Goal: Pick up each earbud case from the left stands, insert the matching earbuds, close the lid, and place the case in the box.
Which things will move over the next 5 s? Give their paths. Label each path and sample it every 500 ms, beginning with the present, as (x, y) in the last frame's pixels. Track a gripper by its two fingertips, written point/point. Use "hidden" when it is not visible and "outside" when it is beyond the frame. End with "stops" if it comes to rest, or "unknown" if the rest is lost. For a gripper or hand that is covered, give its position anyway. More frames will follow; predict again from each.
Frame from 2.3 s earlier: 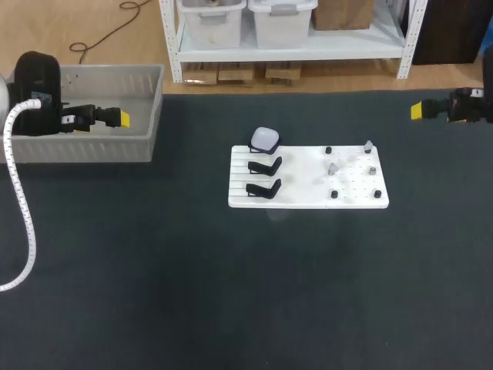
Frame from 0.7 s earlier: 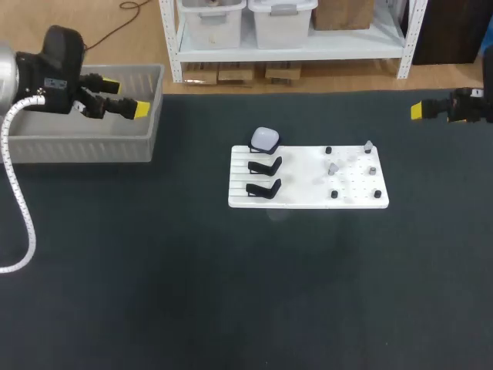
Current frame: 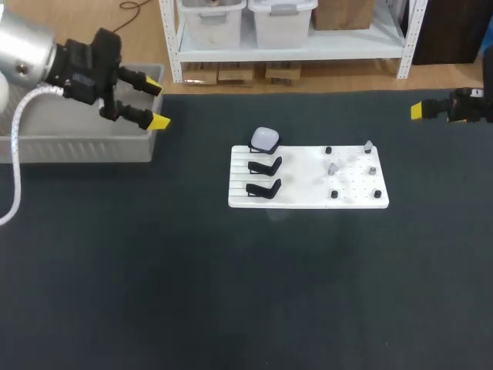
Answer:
robot's left gripper: (160, 92)/(165, 122) (166, 91)/(167, 117) (186, 97)/(185, 127) (213, 107)/(209, 134) (232, 120)/(229, 145) (242, 119)/(240, 144) (245, 123)/(240, 147) (245, 117)/(241, 141) (250, 126)/(244, 152) (252, 128)/(248, 148) (255, 132)/(251, 149)

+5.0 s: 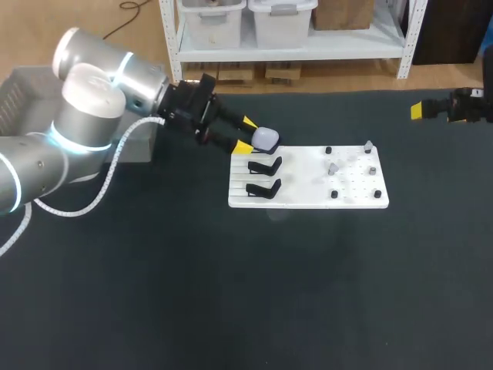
lavender earbud case: (265, 139) (265, 139) (265, 139) (265, 139) (265, 139) (265, 139) (265, 139) (265, 139) (265, 139) (264, 138) (263, 128)
robot's left gripper: (255, 132)/(251, 149) (257, 131)/(253, 144) (259, 132)/(255, 146) (264, 133)/(260, 147) (265, 133)/(261, 147) (264, 133)/(261, 145) (264, 132)/(261, 144) (265, 134)/(262, 147) (264, 138)/(262, 145) (263, 137)/(261, 144) (262, 129)/(260, 137)

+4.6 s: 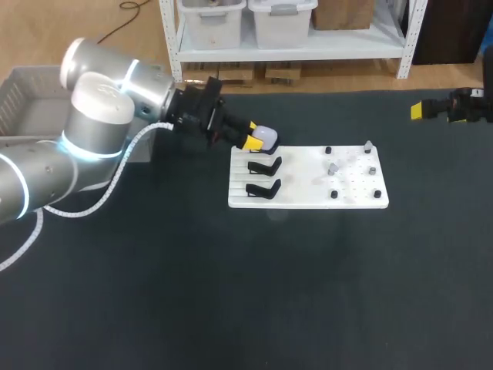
lavender earbud case: (263, 138) (262, 125) (264, 117) (267, 118) (269, 120) (280, 122) (280, 130) stops
robot's left gripper: (263, 137)/(261, 144) (261, 126)/(260, 133) (265, 115)/(263, 123) (267, 119)/(266, 126) (268, 119)/(266, 126) (281, 121)/(279, 129) (281, 127)/(280, 135) (278, 129)/(277, 137) stops
robot's right gripper: (414, 115)/(448, 117) (414, 115)/(448, 117) (414, 115)/(448, 117) (414, 115)/(448, 117) (414, 115)/(448, 117) (414, 115)/(448, 117) (393, 122)/(426, 115) (355, 135)/(389, 124) (316, 140)/(349, 126) (291, 144)/(323, 131) (283, 143)/(316, 131)

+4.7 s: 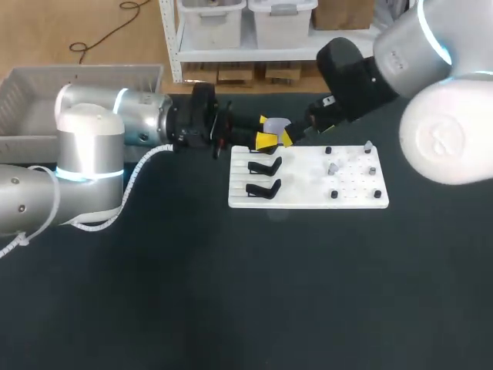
robot's right gripper: (286, 143)/(318, 129) (282, 142)/(314, 132) (278, 139)/(310, 129) (281, 137)/(314, 128) (279, 124)/(314, 115) (303, 106)/(339, 92) (335, 120)/(375, 105) (334, 120)/(376, 103) (341, 113)/(384, 96) (346, 121)/(390, 108) (355, 138)/(398, 125)

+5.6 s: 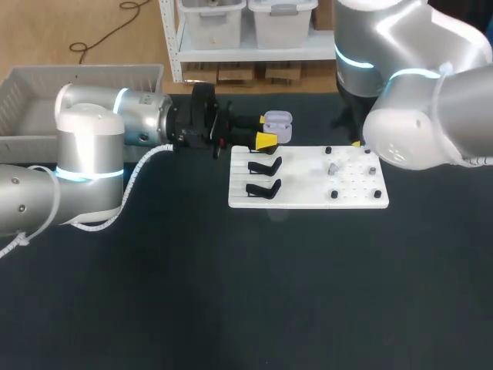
lavender earbud: (368, 146) hidden hidden hidden hidden hidden hidden (376, 102) (377, 101) (362, 96) (336, 111)
robot's right gripper: (360, 144)/(380, 135) (360, 152)/(379, 143) (362, 150)/(380, 143) (364, 149)/(379, 143) (365, 150)/(377, 145) (368, 150)/(375, 147) (367, 124)/(375, 121) (371, 107)/(380, 104) (372, 106)/(380, 103) (360, 102)/(370, 101) (333, 113)/(343, 113)

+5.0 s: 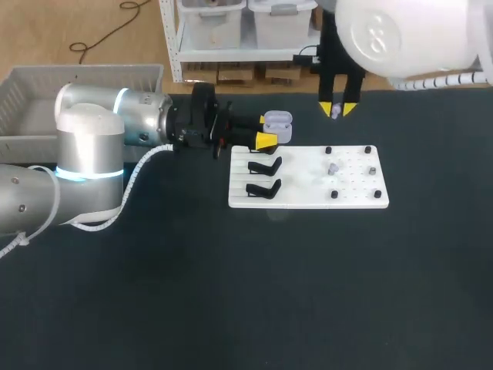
lavender earbud: (336, 111) (323, 110) (310, 109) (298, 107) (288, 107) (277, 115) (278, 117) (279, 119) stops
robot's right gripper: (333, 113)/(343, 113) (329, 110)/(339, 111) (303, 112)/(313, 114) (297, 109)/(306, 110) (285, 110)/(293, 112) (278, 117)/(286, 119) (278, 118)/(285, 120) (279, 120)/(286, 122) (279, 119)/(286, 121) (281, 120)/(288, 122) (281, 123)/(288, 125)

